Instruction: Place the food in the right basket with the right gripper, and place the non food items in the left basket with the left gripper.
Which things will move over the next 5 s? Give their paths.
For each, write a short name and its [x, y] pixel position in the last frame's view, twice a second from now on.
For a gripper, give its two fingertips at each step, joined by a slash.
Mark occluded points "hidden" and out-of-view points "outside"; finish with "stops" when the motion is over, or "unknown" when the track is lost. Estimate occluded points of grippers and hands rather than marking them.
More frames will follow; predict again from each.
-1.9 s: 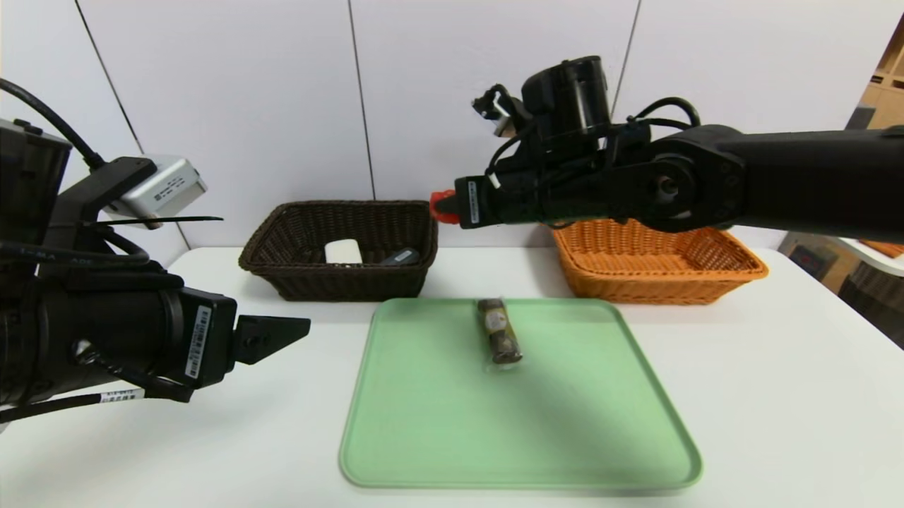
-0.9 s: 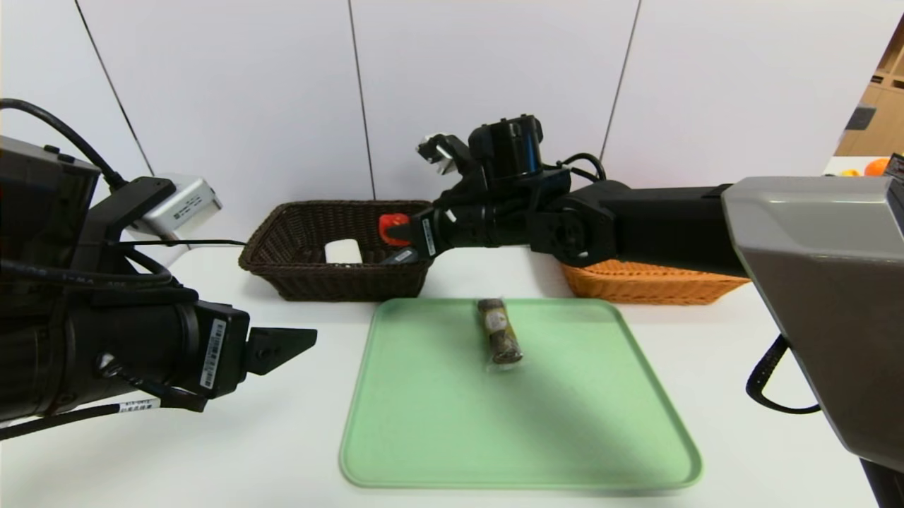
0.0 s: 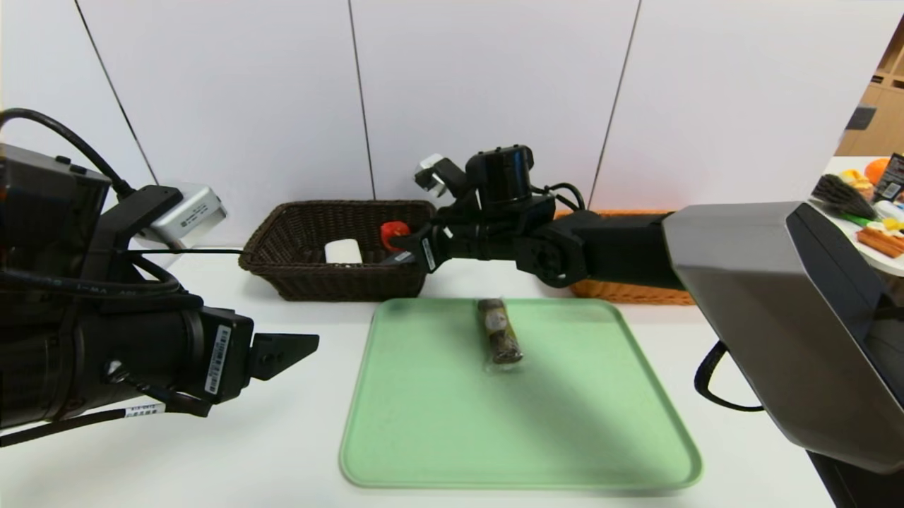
red rubber duck: [395, 237] [399, 240] [392, 242] [384, 245] [378, 247] stops
pack of wrapped chocolates: [499, 333] [499, 333] [499, 333] [499, 333] [499, 333] [499, 333] [499, 333] [499, 333] [499, 333] [503, 316] [509, 286]
robot's right gripper: [395, 239]/[407, 230] [400, 241]/[412, 232] [391, 247]/[419, 224] [410, 224]/[447, 202] [458, 223]/[504, 217] [486, 276]/[542, 267] [483, 326]/[544, 305] [482, 350]/[541, 327] [482, 353]/[531, 333] [498, 343]/[507, 340] [502, 328]/[510, 325]

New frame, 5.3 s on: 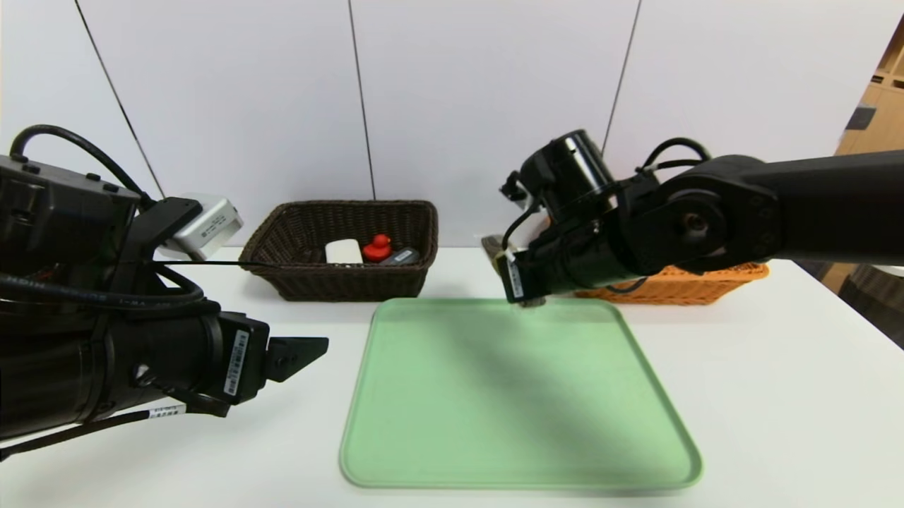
pack of wrapped chocolates: [513, 271] [568, 228] [623, 185] [641, 180] [634, 200] [628, 220] [617, 239] [615, 248] stops
robot's left gripper: [244, 320]/[323, 341] [243, 318]/[323, 339] [243, 318]/[323, 339] [244, 319]/[323, 341] [245, 320]/[324, 342] [245, 324]/[324, 346] [246, 326]/[325, 348] [252, 320]/[330, 341] [237, 311]/[317, 329] [159, 291]/[246, 300] [53, 313]/[152, 316]
robot's right gripper: [514, 287]/[523, 284] [581, 210]/[590, 209] [648, 192]/[656, 191] [644, 190]/[650, 185] [645, 217]/[647, 210] [647, 226]/[647, 218] [647, 230]/[647, 223] [640, 248]/[640, 216] [645, 238]/[654, 190] [693, 228]/[722, 175] [829, 249]/outside

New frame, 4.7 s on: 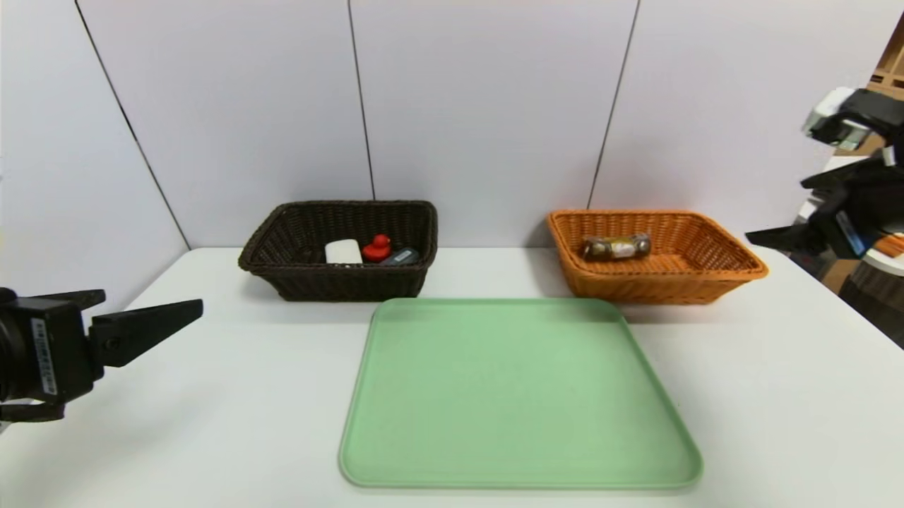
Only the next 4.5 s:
robot's left gripper: [109, 296]/[201, 302] [6, 344]/[113, 348] outside/[50, 430] outside/[13, 480] outside/[15, 503] outside/[19, 507] outside/[18, 496] outside outside outside
robot's right gripper: [745, 237]/[793, 187] [901, 271]/outside outside outside outside outside outside outside outside outside

